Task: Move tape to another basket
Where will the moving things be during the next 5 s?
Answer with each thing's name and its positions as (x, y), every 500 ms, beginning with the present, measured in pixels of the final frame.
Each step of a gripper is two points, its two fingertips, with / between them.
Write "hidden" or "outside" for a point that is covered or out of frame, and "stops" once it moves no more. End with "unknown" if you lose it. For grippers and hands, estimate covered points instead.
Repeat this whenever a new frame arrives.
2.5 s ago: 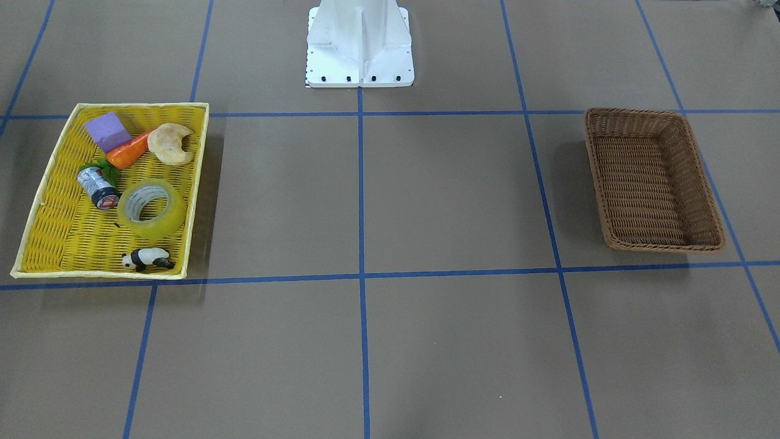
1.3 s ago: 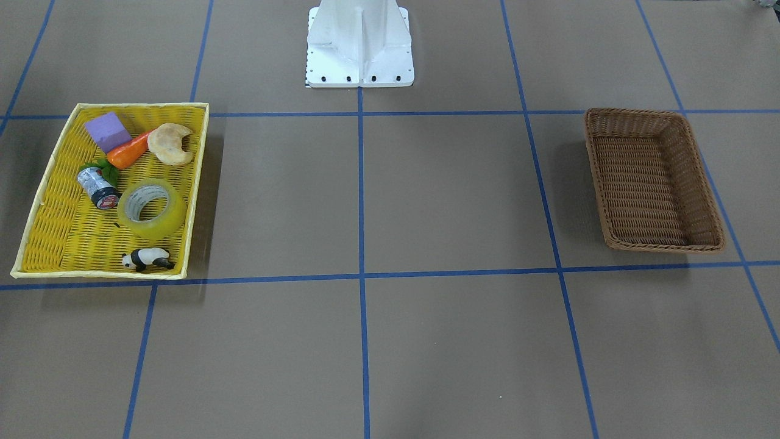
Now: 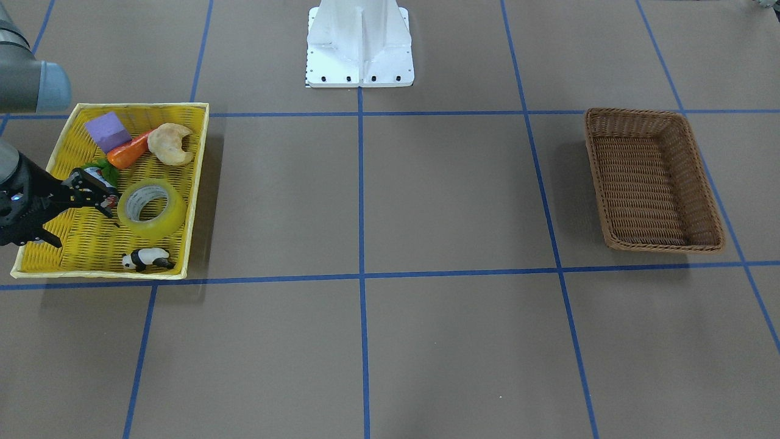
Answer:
yellow tape roll: (151, 209) (151, 209) (151, 209) (149, 209) (142, 212) (126, 220) (174, 233) (236, 232) (300, 229) (354, 223) (408, 216)
robot's left gripper: outside outside outside outside outside outside outside outside (767, 254)/(708, 224) (654, 225)/(613, 186) (577, 200)/(545, 155)
robot's right gripper: (110, 217)/(63, 244) (140, 208)/(97, 232) (146, 209)/(105, 231) (137, 217)/(121, 226) (116, 226)/(106, 231) (104, 237)/(92, 243) (140, 247)/(128, 254) (227, 241)/(215, 247) (302, 230)/(290, 236) (362, 227)/(350, 233) (414, 228)/(403, 235)

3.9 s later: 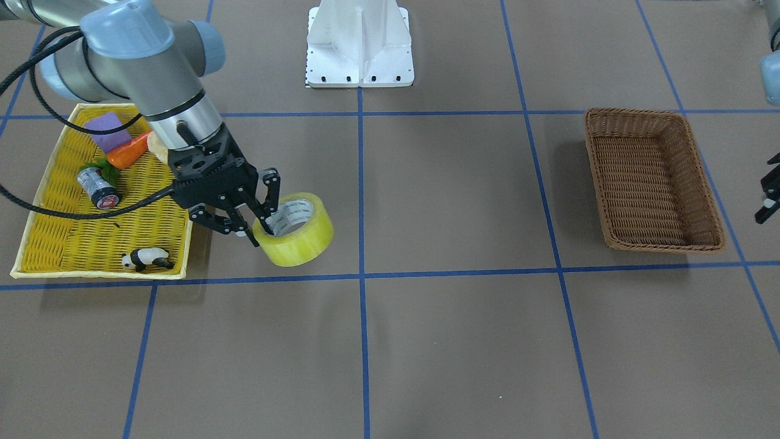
yellow tape roll: (294, 229) (348, 223) (403, 217) (451, 208) (470, 187) (486, 170) (489, 167) stops
robot's left gripper: outside/(721, 225) (664, 229)/(620, 190) (584, 202)/(551, 157) (547, 193)/(517, 146) (538, 190)/(508, 143) (534, 188)/(504, 142) (530, 187)/(500, 141) (522, 185)/(493, 140) (509, 178)/(491, 149) stops
robot's right gripper: (295, 232)/(283, 237) (355, 226)/(344, 232) (410, 231)/(399, 237) (438, 209)/(427, 215) (452, 189)/(442, 195) (465, 179)/(454, 186) (467, 176)/(457, 183) (468, 173)/(458, 180) (470, 171)/(456, 180) (477, 146)/(435, 173) (462, 122)/(417, 154)

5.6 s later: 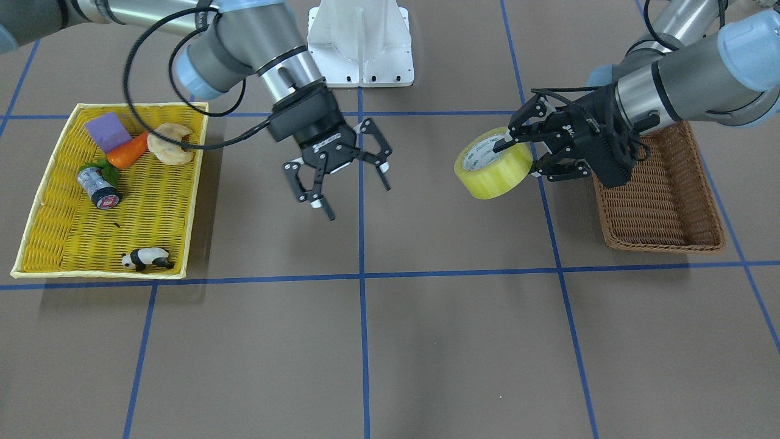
yellow tape roll: (494, 163) (538, 161) (583, 158) (621, 157) (634, 162) (646, 167) (656, 174) (659, 183) (662, 191) stops
robot's left gripper: (515, 173)/(496, 151) (537, 174)/(518, 156) (599, 176)/(583, 161) (645, 157)/(632, 145) (668, 161)/(657, 150) (673, 166)/(663, 155) (681, 170)/(665, 152) (701, 179)/(684, 158) (779, 205)/(754, 179) outside outside
robot's right gripper: (375, 201)/(324, 227) (232, 275)/(170, 291) (44, 292)/outside outside outside outside outside outside outside outside outside

